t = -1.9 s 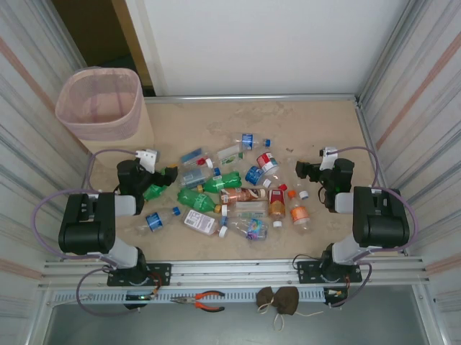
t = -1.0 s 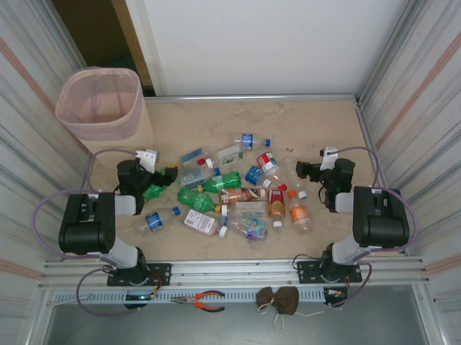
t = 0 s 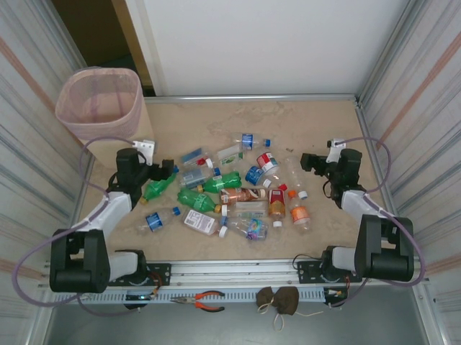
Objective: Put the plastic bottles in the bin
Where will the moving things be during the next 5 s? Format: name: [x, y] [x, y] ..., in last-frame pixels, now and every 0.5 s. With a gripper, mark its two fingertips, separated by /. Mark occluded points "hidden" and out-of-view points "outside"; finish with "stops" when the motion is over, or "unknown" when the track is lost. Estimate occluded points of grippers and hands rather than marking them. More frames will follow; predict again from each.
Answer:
green bottle with yellow cap: [157, 186] [157, 186] [157, 186] [157, 186] [154, 178] [148, 157] [135, 124] [122, 87] [119, 73] hidden hidden
robot's left gripper: [147, 156]/[170, 161] [145, 164]/[166, 170] [152, 173]/[169, 184] [156, 175]/[170, 186] [159, 178]/[169, 186] [152, 160]/[164, 167] [131, 111]/[147, 117] [105, 66]/[123, 69] [115, 74]/[130, 75] [125, 108]/[138, 108] [130, 127]/[142, 126]
robot's right gripper: [306, 154]/[328, 155] [309, 150]/[329, 153] [314, 149]/[333, 154] [315, 149]/[335, 154] [315, 149]/[334, 155] [317, 148]/[336, 153] [320, 143]/[340, 149] [323, 142]/[344, 148] [327, 145]/[349, 151] [326, 146]/[348, 152] [321, 149]/[342, 155]

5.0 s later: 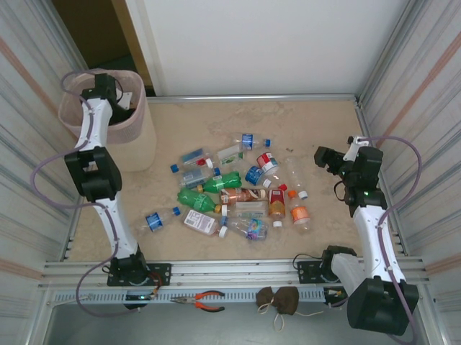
bin with pink liner: [108, 119] [110, 122] [110, 124] [111, 126] [111, 127] [110, 127] [107, 129] stops
robot's left gripper: [130, 127]/[142, 126] [128, 125]/[144, 123] [121, 116]/[140, 115] [121, 101]/[142, 103] [162, 110]/[179, 119] [158, 126]/[175, 133] [157, 141]/[173, 150] [175, 188]/[183, 203] [171, 209]/[178, 221] [175, 208]/[181, 218] [176, 210]/[179, 216]

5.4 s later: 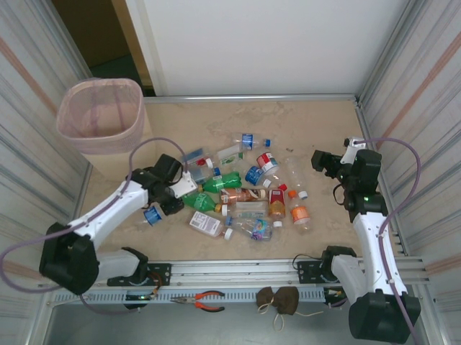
clear bottle with blue label: [154, 214] [151, 175] [140, 130] [122, 106] [113, 114] [111, 130] hidden hidden hidden hidden hidden
clear bottle with white cap: [296, 178] [296, 178] [296, 178] [296, 178] [296, 178] [296, 178] [296, 178] [296, 178] [296, 178] [297, 172] [299, 163]
robot's left gripper: [175, 200]/[179, 206] [170, 153]/[176, 159] [155, 95]/[164, 101] [115, 66]/[124, 69] [103, 89]/[112, 90] [106, 119]/[114, 119] [114, 129]/[125, 128] [112, 122]/[126, 121] [117, 111]/[132, 110] [122, 104]/[137, 103] [130, 105]/[143, 104]
robot's right gripper: [318, 152]/[341, 156] [319, 150]/[342, 154] [320, 148]/[343, 152] [319, 148]/[343, 151] [320, 149]/[344, 153] [319, 149]/[343, 153] [314, 152]/[336, 156] [300, 161]/[319, 165] [285, 161]/[303, 162] [283, 165]/[300, 164] [288, 167]/[301, 166]

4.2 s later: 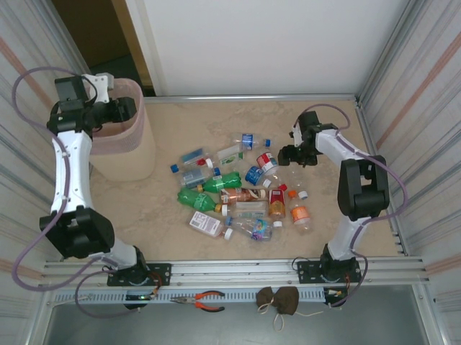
clear bottle with white cap: [296, 178] [298, 169] [300, 160] [303, 151] [290, 140] [277, 129] [274, 128] [272, 127] [254, 119] [169, 91] [125, 92]
robot's left gripper: [119, 106]/[134, 105] [125, 104]/[139, 103] [138, 104]/[150, 104] [169, 104]/[181, 108] [223, 112]/[233, 124] [265, 125]/[271, 141] [278, 132]/[282, 146] [279, 132]/[282, 146] [258, 121]/[263, 134] [172, 85]/[185, 91] [117, 91]/[131, 91]
robot's right gripper: [283, 163]/[300, 163] [284, 167]/[299, 166] [293, 162]/[306, 162] [294, 130]/[306, 132] [276, 110]/[287, 108] [268, 110]/[278, 104] [266, 111]/[275, 105] [267, 112]/[278, 105] [286, 114]/[306, 105] [292, 116]/[315, 108] [292, 115]/[315, 109]

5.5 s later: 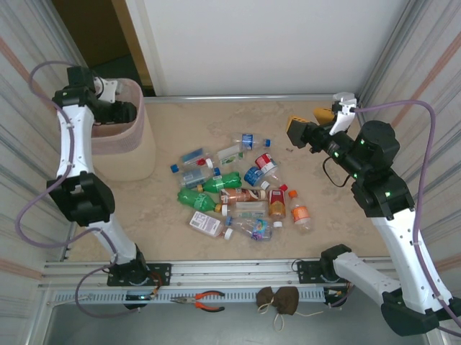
bottle with orange label and cap: [300, 211] [300, 211] [300, 211] [300, 211] [301, 211] [302, 211] [303, 211] [303, 198] [304, 184] [305, 171] [287, 151]
robot's left gripper: [122, 117]/[135, 115] [134, 143]/[145, 141] [133, 150]/[148, 148] [129, 139]/[146, 136] [124, 128]/[142, 125] [120, 119]/[138, 117] [119, 116]/[138, 114] [111, 117]/[131, 115] [114, 102]/[132, 101] [164, 104]/[177, 110] [240, 130]/[248, 143]
robot's right gripper: [292, 117]/[315, 110] [291, 118]/[314, 112] [289, 125]/[311, 122] [294, 149]/[314, 151] [293, 177]/[309, 178] [287, 190]/[299, 190] [291, 192]/[301, 193] [294, 192]/[301, 192] [299, 176]/[305, 176] [301, 141]/[308, 142] [292, 120]/[298, 121]

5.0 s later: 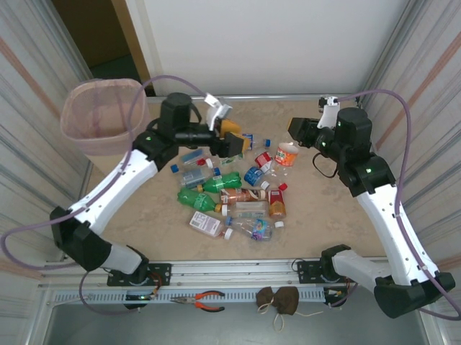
bottle with orange label and cap: [287, 151] [278, 150] [275, 150] [266, 144] [204, 104] [121, 89] [99, 109] [94, 128] hidden hidden hidden
robot's left gripper: [241, 131]/[249, 143] [275, 136]/[281, 148] [278, 139]/[283, 149] [273, 136]/[279, 147] [207, 94]/[219, 102] [113, 80]/[129, 82] [88, 101]/[105, 102] [86, 125]/[102, 125] [102, 143]/[116, 143] [103, 142]/[123, 141] [103, 121]/[123, 119]
robot's right gripper: [291, 120]/[297, 120] [280, 118]/[285, 118] [278, 119]/[283, 119] [278, 119]/[296, 119] [294, 118]/[314, 119] [297, 116]/[316, 118] [296, 118]/[316, 120] [294, 120]/[313, 123] [295, 122]/[314, 125] [296, 123]/[315, 127] [291, 134]/[309, 136]

